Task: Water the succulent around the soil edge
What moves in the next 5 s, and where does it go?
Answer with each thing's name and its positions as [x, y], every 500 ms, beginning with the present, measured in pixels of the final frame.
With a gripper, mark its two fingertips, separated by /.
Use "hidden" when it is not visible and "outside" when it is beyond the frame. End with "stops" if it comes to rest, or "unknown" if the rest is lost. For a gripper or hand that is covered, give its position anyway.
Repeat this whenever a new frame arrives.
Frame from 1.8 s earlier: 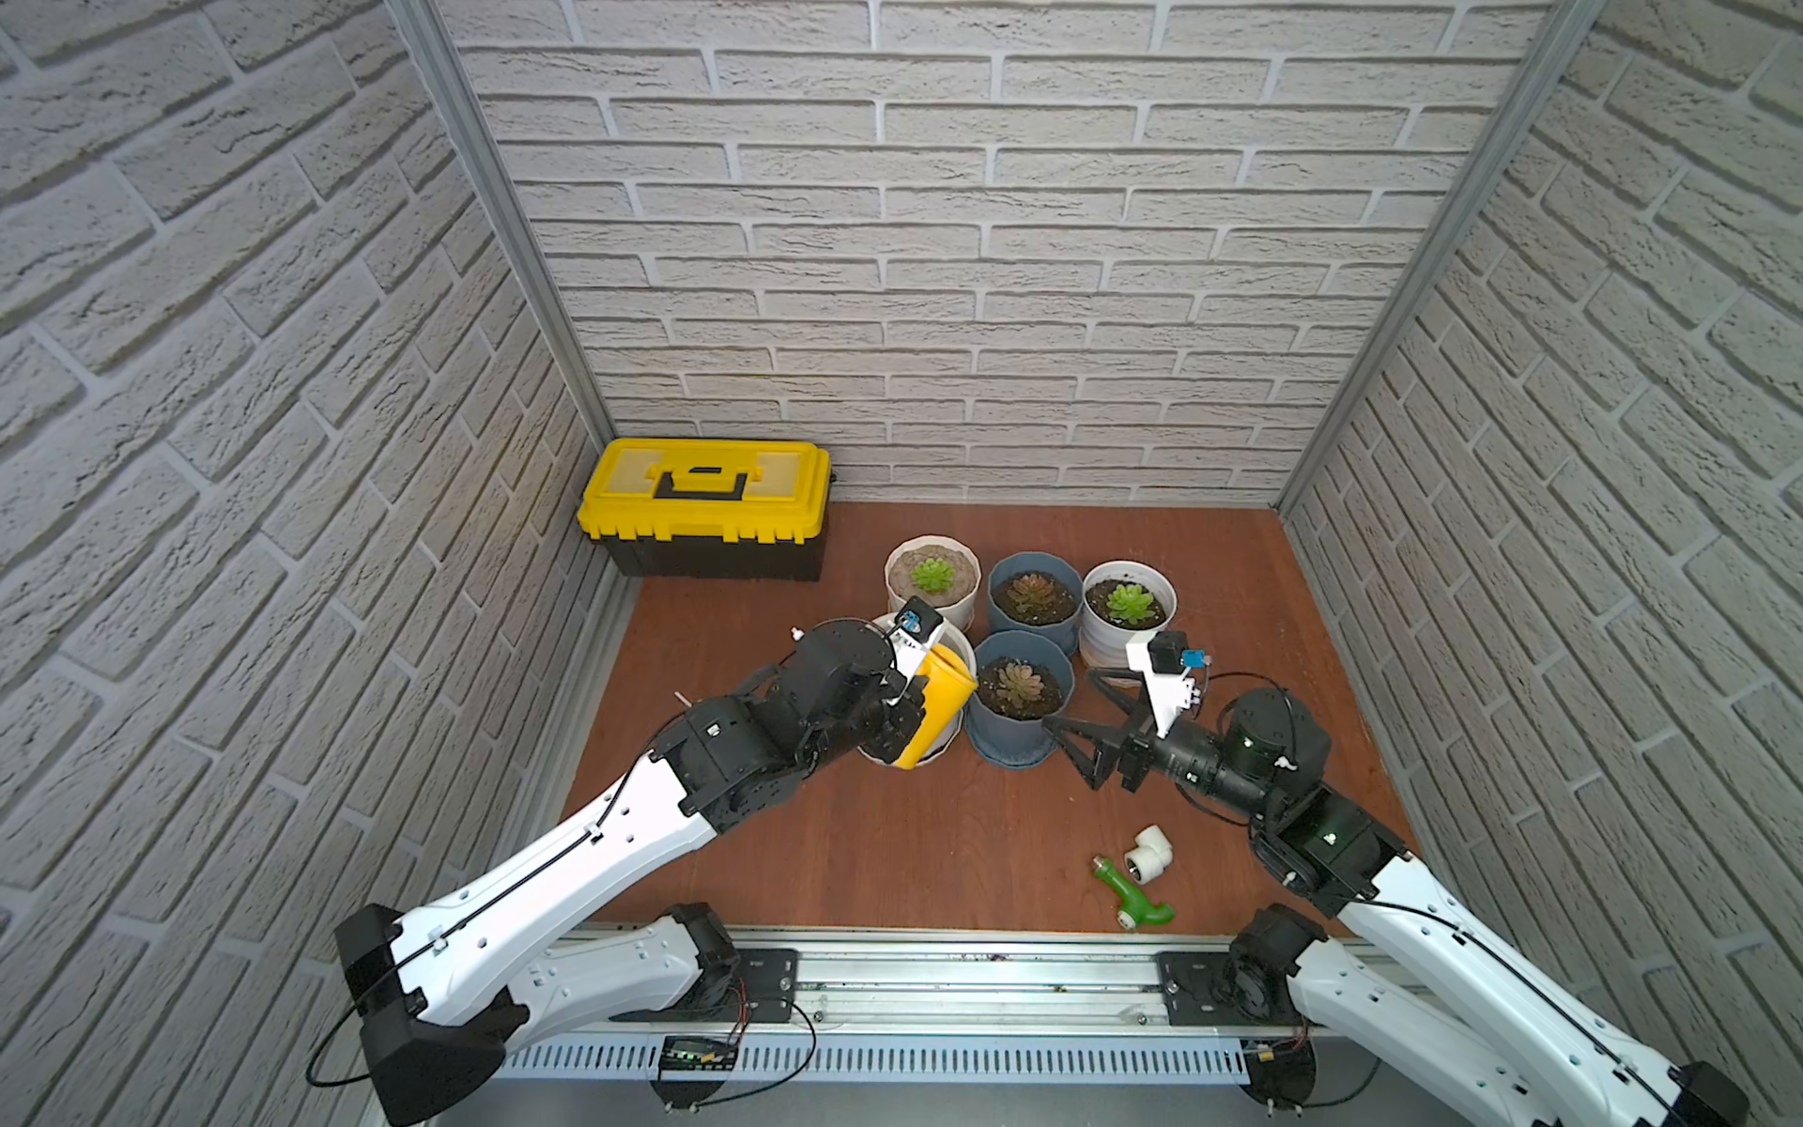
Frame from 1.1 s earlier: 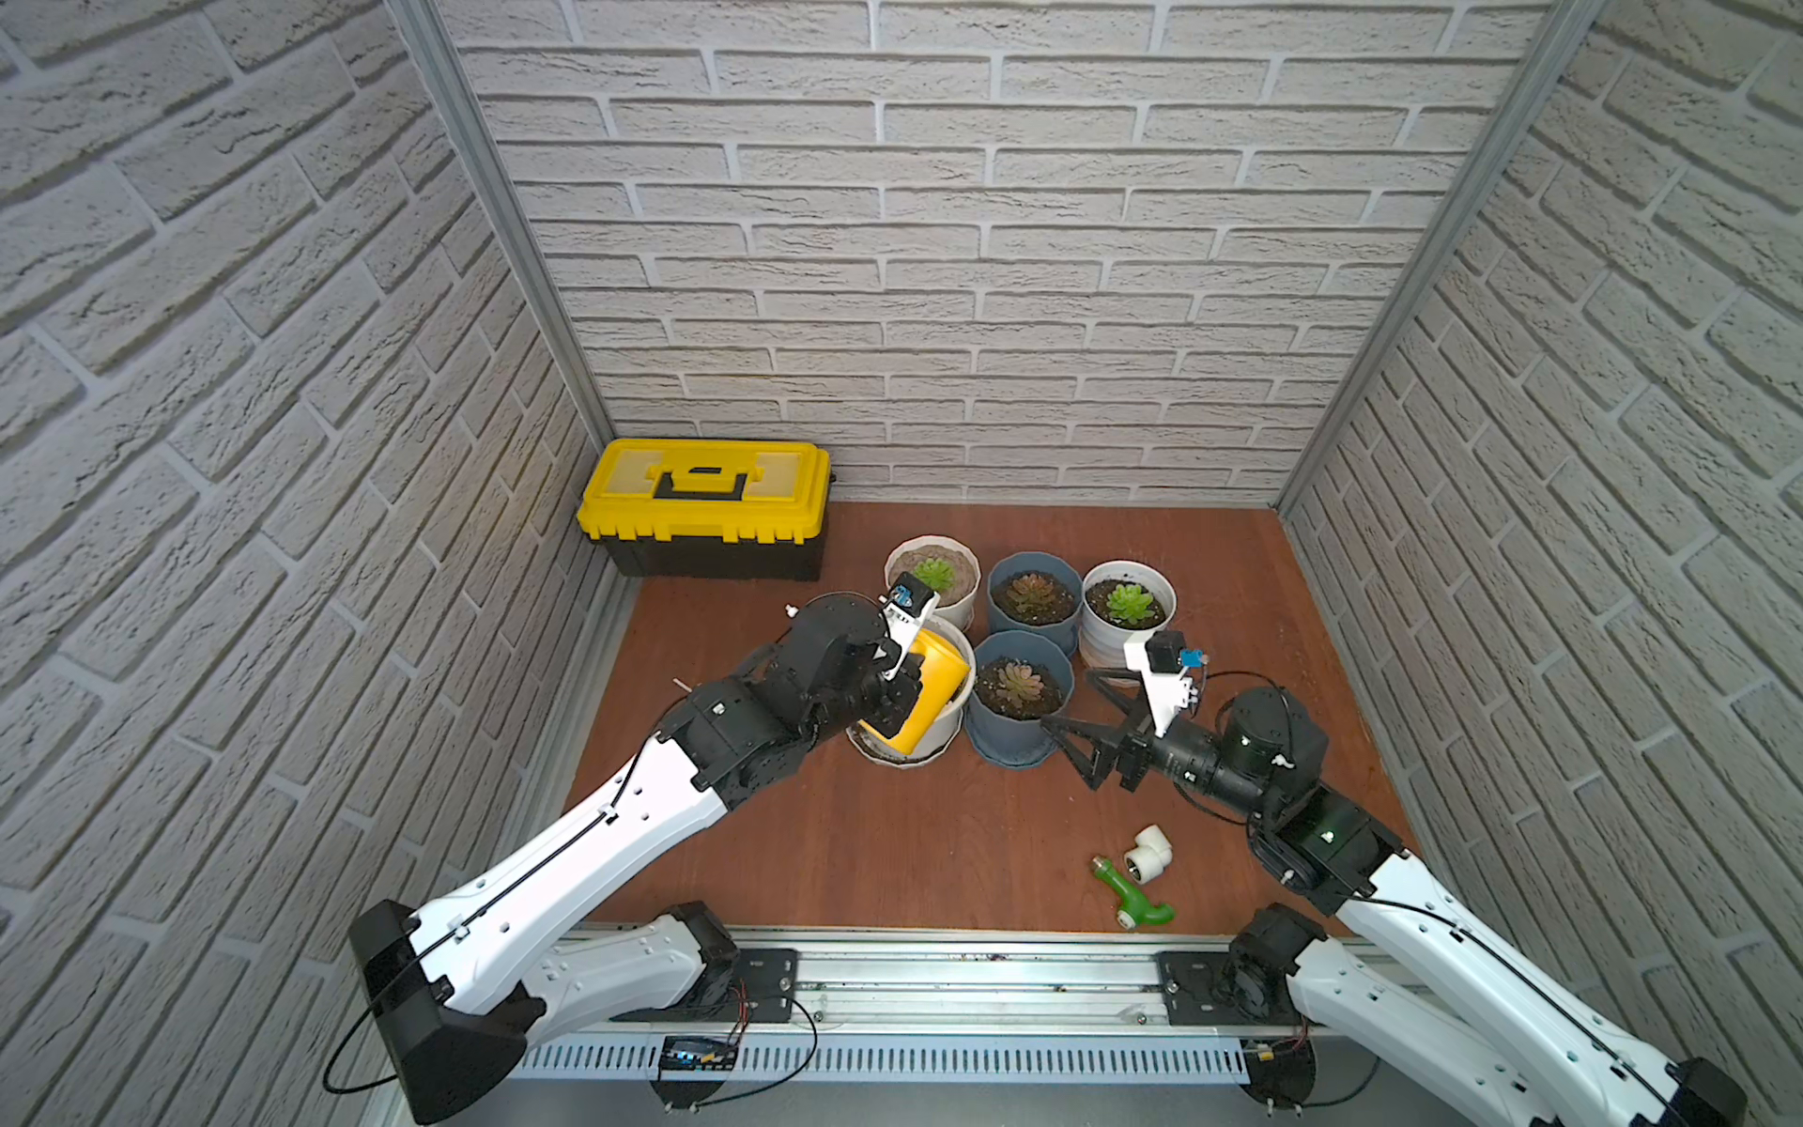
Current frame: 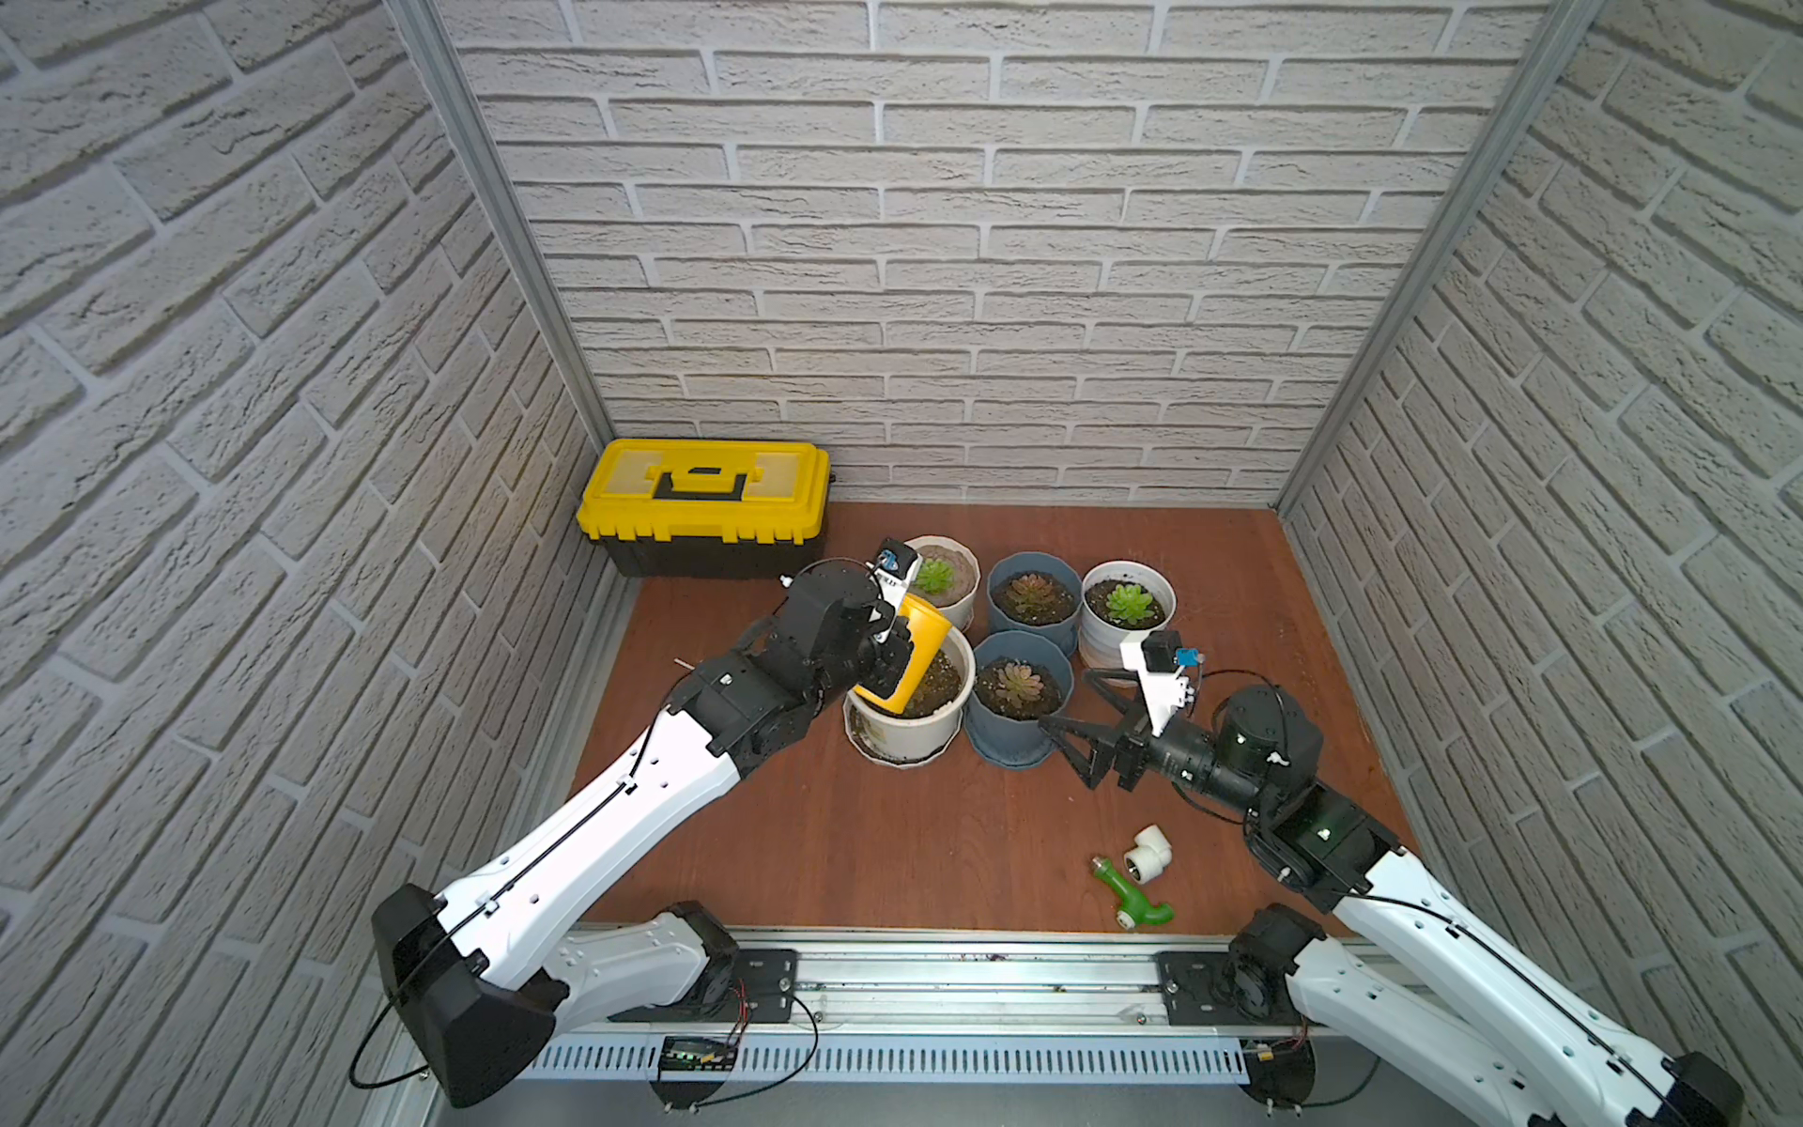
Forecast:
yellow watering can: [904, 654] [890, 651] [876, 659] [856, 671] [839, 688] [828, 702] [836, 712] [853, 720] [874, 714] [896, 705] [900, 690]
robot's left gripper: [890, 614]/[904, 622] [876, 613]/[890, 620] [860, 621]/[875, 628] [839, 630]/[854, 637] [819, 651]/[835, 658] [804, 673]/[820, 679] [810, 683]/[826, 690] [832, 692]/[846, 700] [854, 692]/[867, 701] [881, 676]/[895, 685] [893, 659]/[907, 668]

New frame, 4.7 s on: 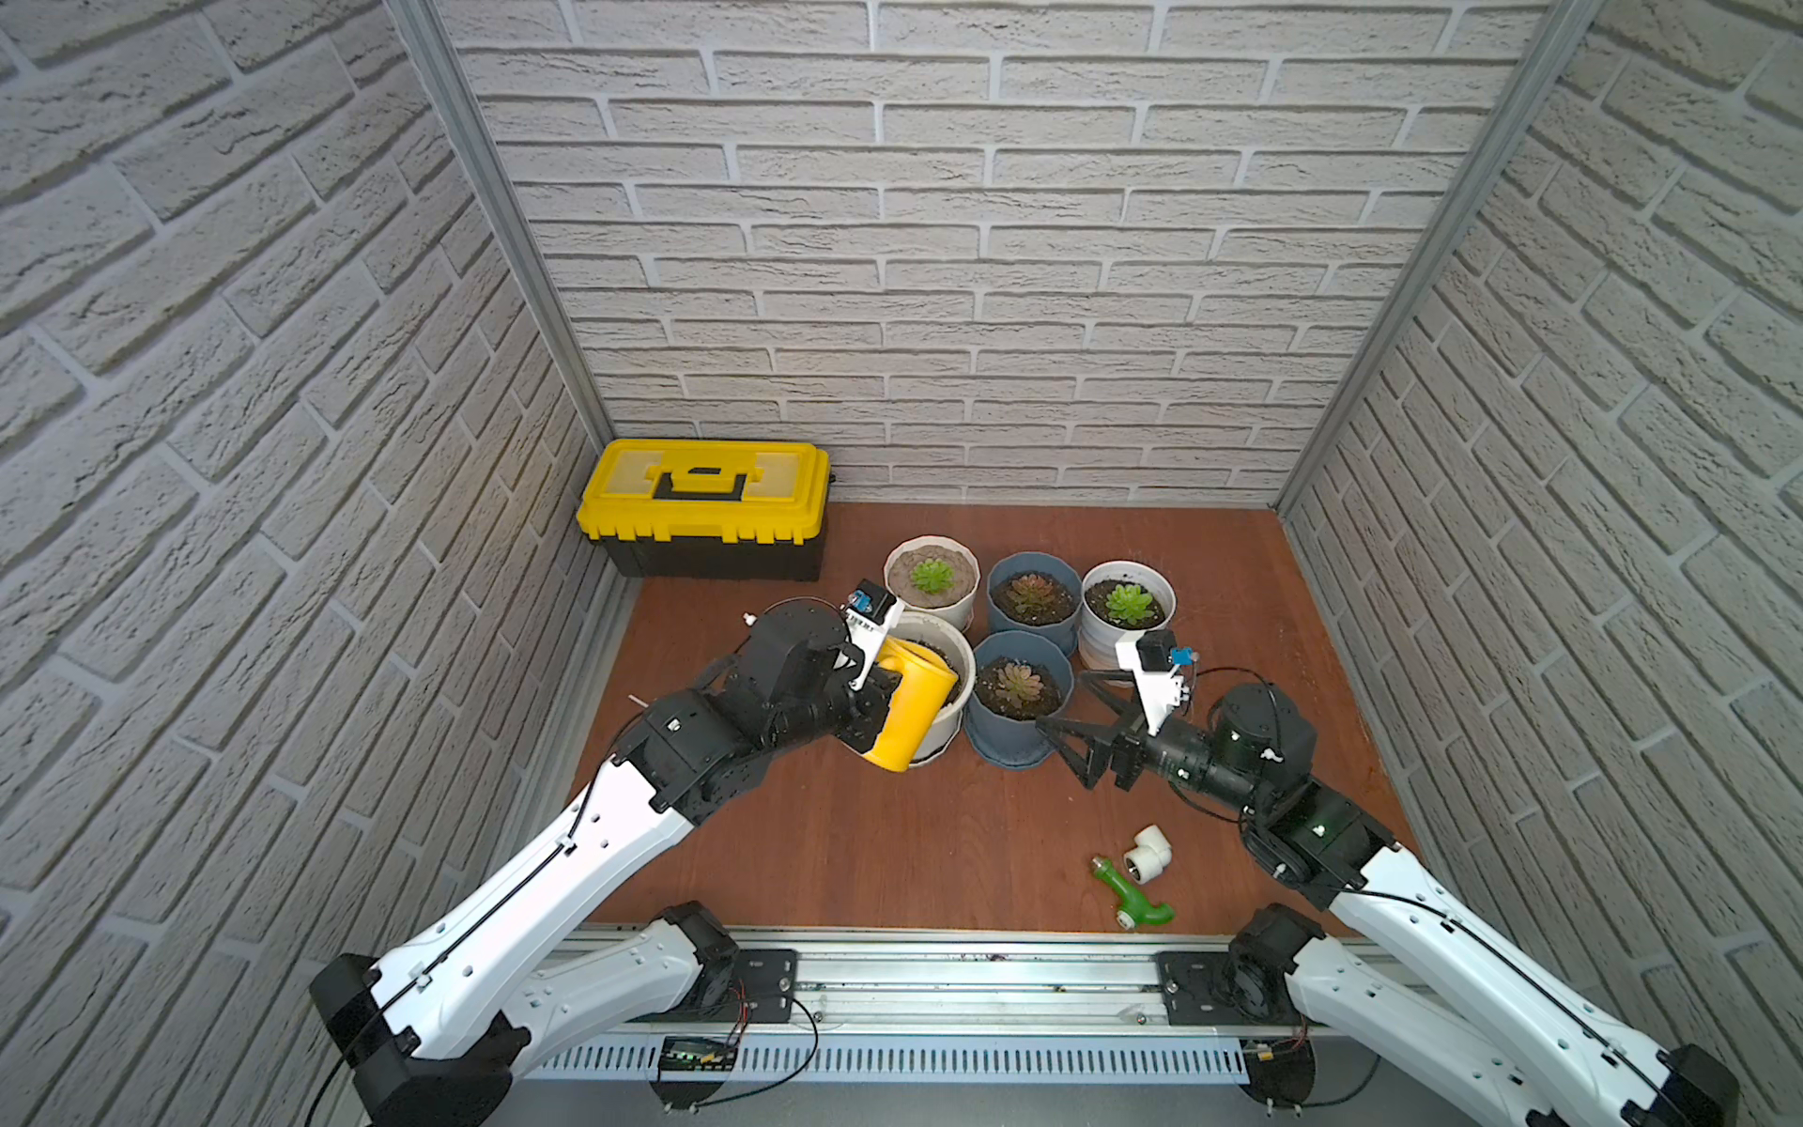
yellow watering can: [904, 702] [898, 683] [891, 664] [885, 645] [863, 658] [840, 678] [833, 678] [846, 648] [868, 606] [893, 579] [907, 593]
robot's left gripper: [886, 671]/[900, 679] [899, 645]/[913, 653] [899, 628]/[913, 636] [868, 612]/[883, 618] [843, 621]/[858, 626] [821, 644]/[836, 650] [807, 659]/[824, 664] [811, 635]/[827, 641] [838, 600]/[854, 608] [872, 553]/[886, 559] [895, 558]/[909, 565]

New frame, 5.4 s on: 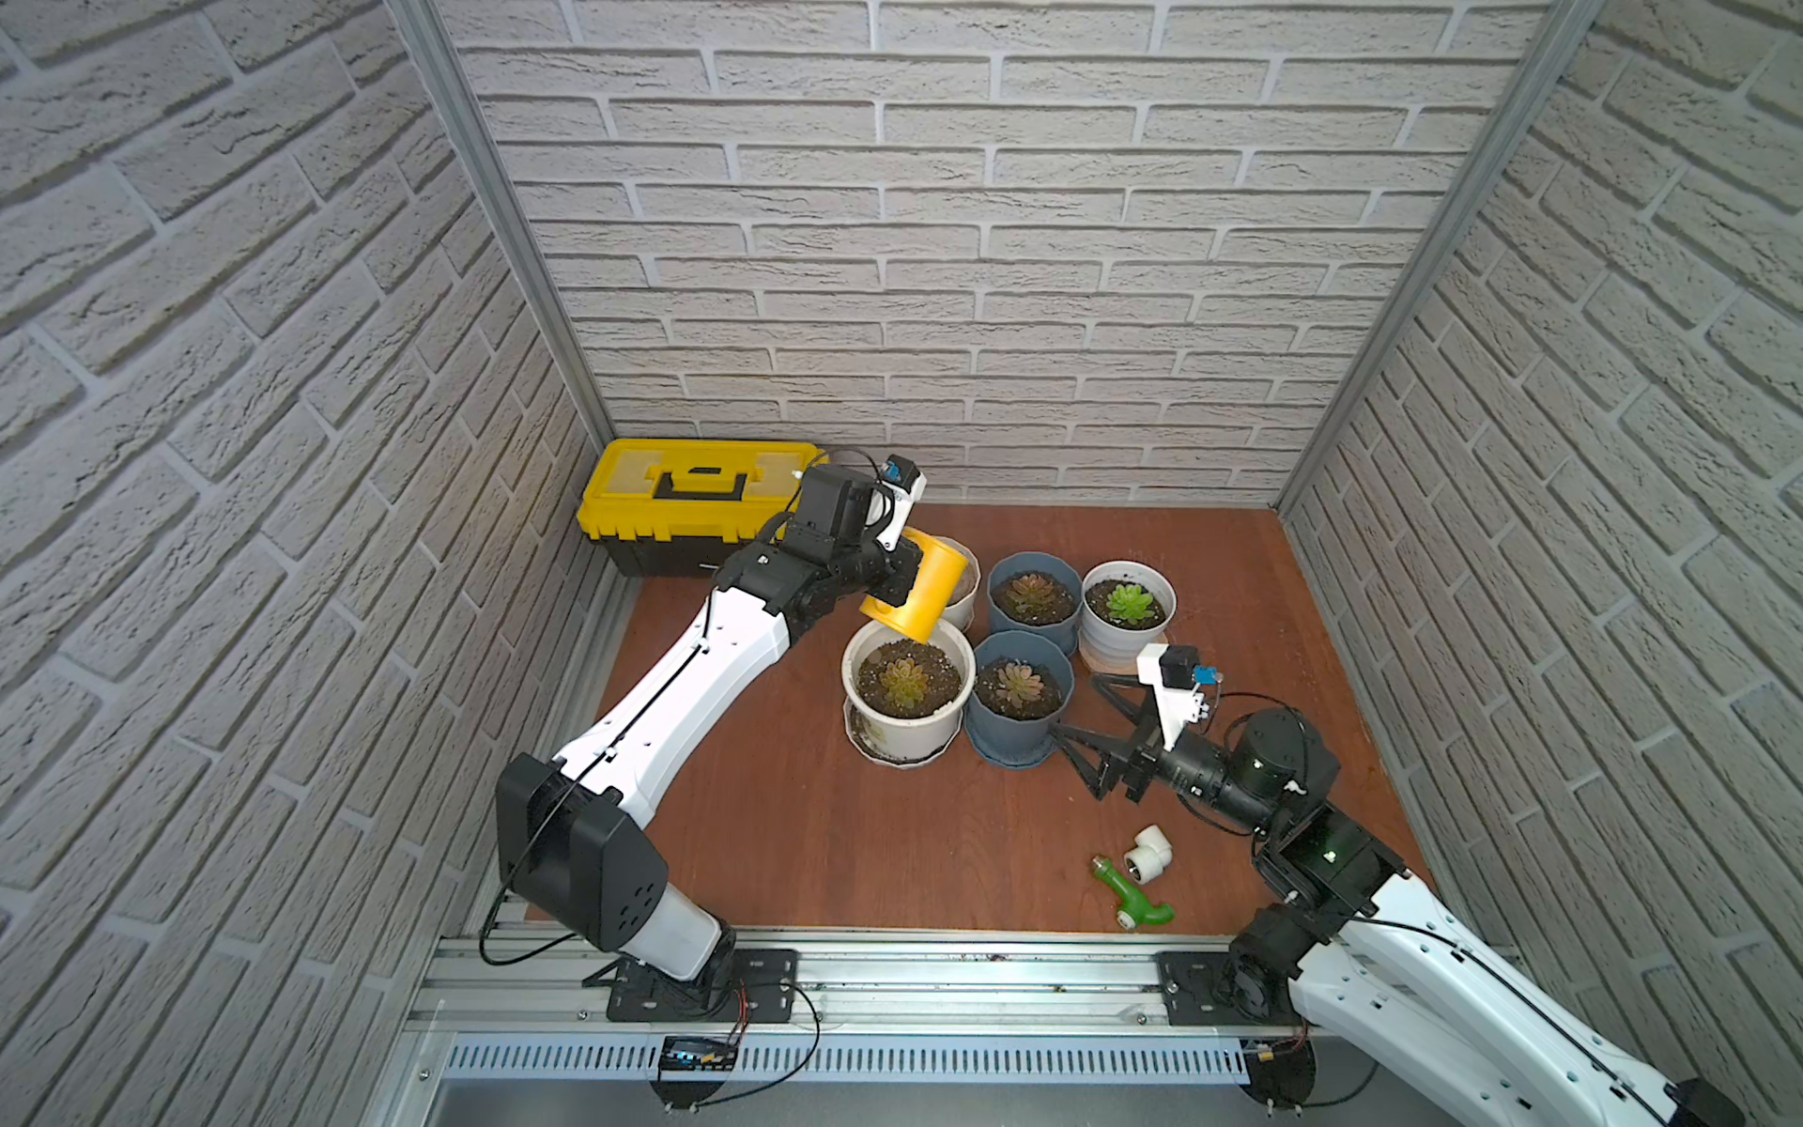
yellow watering can: [918, 586] [930, 569] [934, 560] [928, 557] [918, 553] [900, 557] [878, 562] [871, 573] [868, 586] [892, 588] [915, 590]
robot's left gripper: [908, 551]/[921, 557] [922, 536]/[934, 542] [928, 525]/[940, 530] [923, 521]/[936, 527] [906, 517]/[919, 521] [890, 521]/[904, 525] [865, 534]/[879, 537] [860, 544]/[874, 548] [858, 558]/[872, 561] [880, 570]/[894, 575] [911, 567]/[924, 572]

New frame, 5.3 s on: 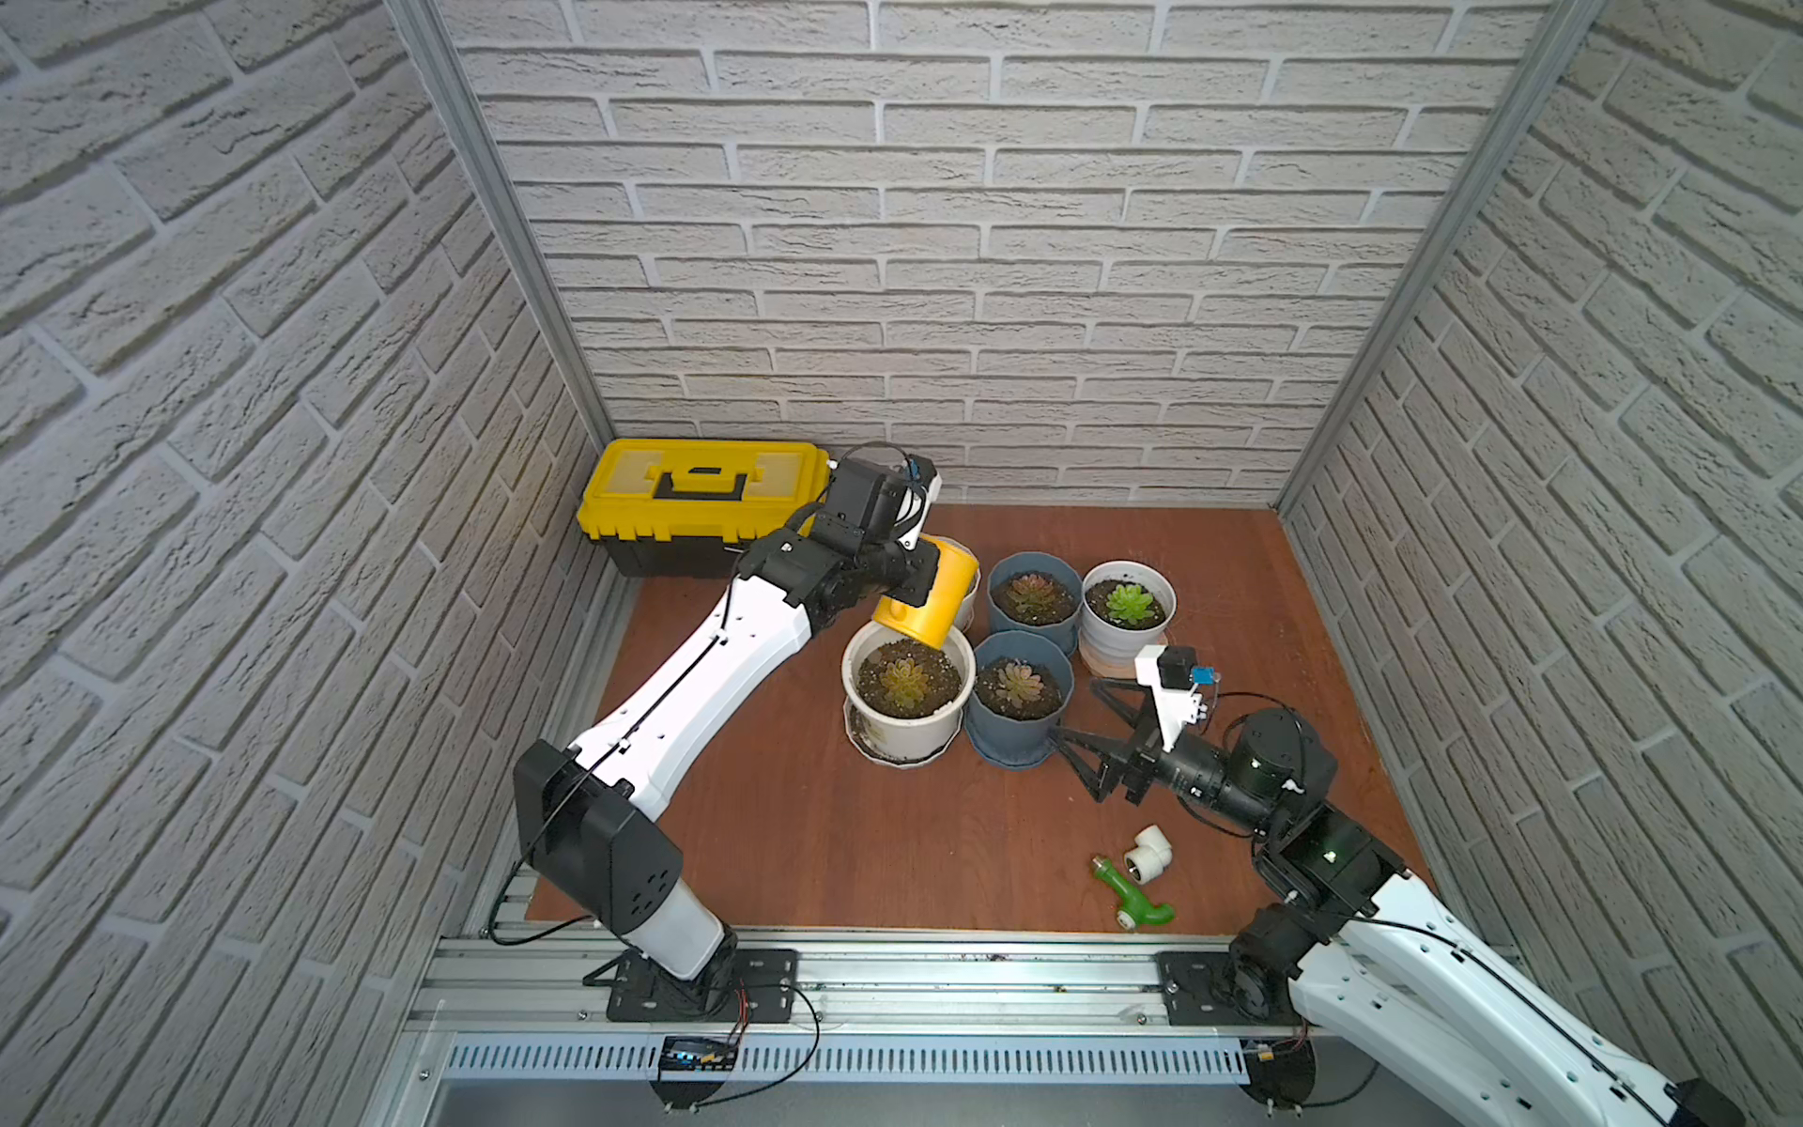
yellow watering can: [930, 592] [938, 578] [939, 574] [917, 605] [866, 624] [811, 632] stops
robot's left gripper: [921, 558]/[935, 563] [933, 543]/[947, 548] [936, 532]/[949, 537] [897, 579]/[911, 587] [777, 628]/[794, 631] [766, 628]/[780, 628] [792, 637]/[805, 639] [776, 658]/[802, 659] [679, 637]/[759, 621] [624, 692]/[696, 664] [696, 658]/[763, 658]
robot's right gripper: [1048, 731]/[1087, 684] [1048, 731]/[1087, 684] [1048, 731]/[1087, 684] [1051, 723]/[1092, 679] [1047, 708]/[1090, 669] [1043, 711]/[1090, 675] [1042, 711]/[1093, 678] [1081, 701]/[1148, 685] [1183, 691]/[1258, 704] [1166, 665]/[1237, 672] [1155, 648]/[1225, 652]

